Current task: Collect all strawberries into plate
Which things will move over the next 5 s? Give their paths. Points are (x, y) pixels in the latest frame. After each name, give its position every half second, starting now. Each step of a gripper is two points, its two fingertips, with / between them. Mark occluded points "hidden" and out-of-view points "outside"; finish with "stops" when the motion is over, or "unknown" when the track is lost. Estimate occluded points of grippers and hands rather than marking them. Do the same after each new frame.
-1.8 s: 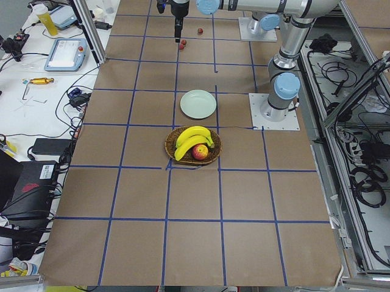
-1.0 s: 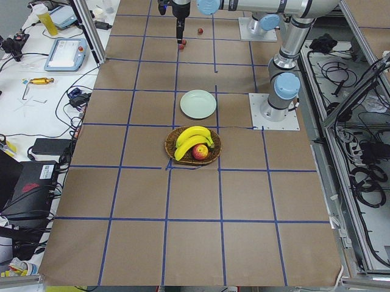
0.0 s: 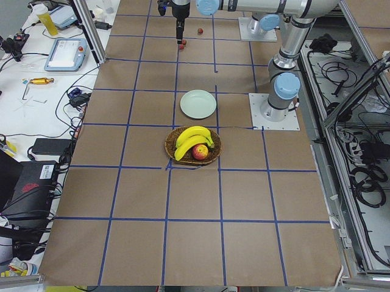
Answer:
red strawberry: (200, 31) (200, 31) (200, 31) (200, 31) (200, 31) (200, 31) (195, 29) (193, 36) (191, 47) (190, 58) (189, 64)
robot's right gripper: outside (187, 4)/outside (193, 19)/(194, 10) (200, 30)/(199, 22) (202, 33)/(200, 26) (202, 34)/(201, 29) (199, 32)/(199, 30) (188, 36)/(189, 34) (186, 51)/(188, 49) (188, 64)/(190, 61) (189, 66)/(191, 61)

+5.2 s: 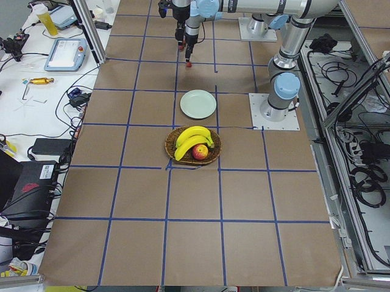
red strawberry: (182, 46) (182, 46) (182, 46) (182, 48) (182, 52) (183, 56) (186, 62) (189, 68) (191, 73) stops
robot's right gripper: (188, 62)/(191, 55) (181, 49)/(185, 41) (180, 51)/(184, 43) (182, 53)/(185, 47) (181, 51)/(183, 48) (184, 59)/(186, 57) (193, 74)/(194, 71) (193, 74)/(194, 70) (188, 55)/(191, 45) (185, 45)/(189, 36) (185, 45)/(188, 38)

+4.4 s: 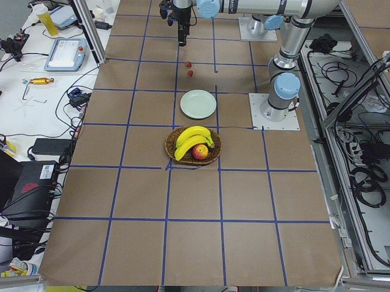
red strawberry: (184, 42) hidden hidden hidden (186, 66) (187, 69) (189, 74) (191, 80) stops
robot's right gripper: (185, 46)/(189, 36) (186, 45)/(188, 37) (185, 45)/(186, 42) (178, 44)/(180, 42) (184, 61)/(186, 59) (192, 78)/(193, 76) (194, 82)/(195, 77) (197, 58)/(198, 48) (197, 31)/(198, 21) (194, 18)/(194, 9) (194, 2)/outside

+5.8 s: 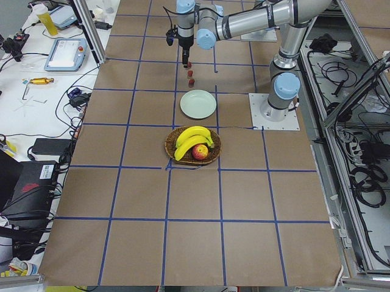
red strawberry: (191, 82) (191, 82) (191, 82) (191, 82) (195, 85) (201, 90) (205, 100) (206, 104) stops
robot's left gripper: (186, 68)/(187, 57) (190, 80)/(190, 69) (191, 88)/(191, 77) (192, 86)/(192, 82) (191, 84)/(192, 81) (201, 93)/(202, 90) (197, 92)/(200, 85) (188, 78)/(188, 68) (187, 77)/(186, 67) (190, 78)/(190, 72) (187, 79)/(187, 76)

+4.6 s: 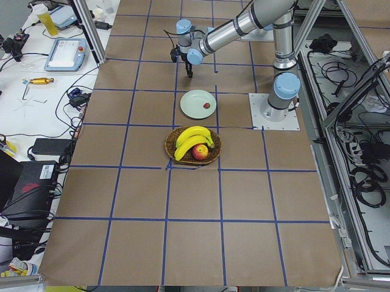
red strawberry: hidden hidden hidden hidden (189, 64) (189, 65) (188, 65) (190, 72) (192, 81) (194, 90) (195, 95)
red strawberry: (190, 74) (192, 81) (193, 89) (195, 96) (196, 104) stops
robot's left gripper: (190, 78)/(190, 73) (187, 80)/(187, 77) (194, 93)/(194, 90) (196, 94)/(197, 88) (188, 74)/(187, 64) (186, 68)/(184, 59) (187, 71)/(185, 63) (186, 70)/(185, 65) (185, 75)/(185, 72) (189, 91)/(189, 89) (191, 95)/(192, 91)

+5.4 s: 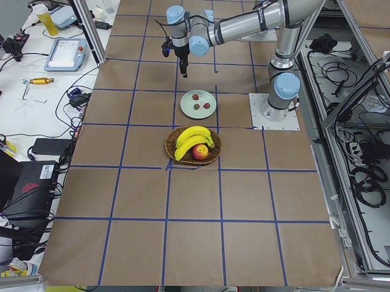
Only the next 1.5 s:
robot's left gripper: (186, 77)/(186, 67) (179, 53)/(181, 42) (180, 49)/(181, 38) (179, 48)/(181, 36)

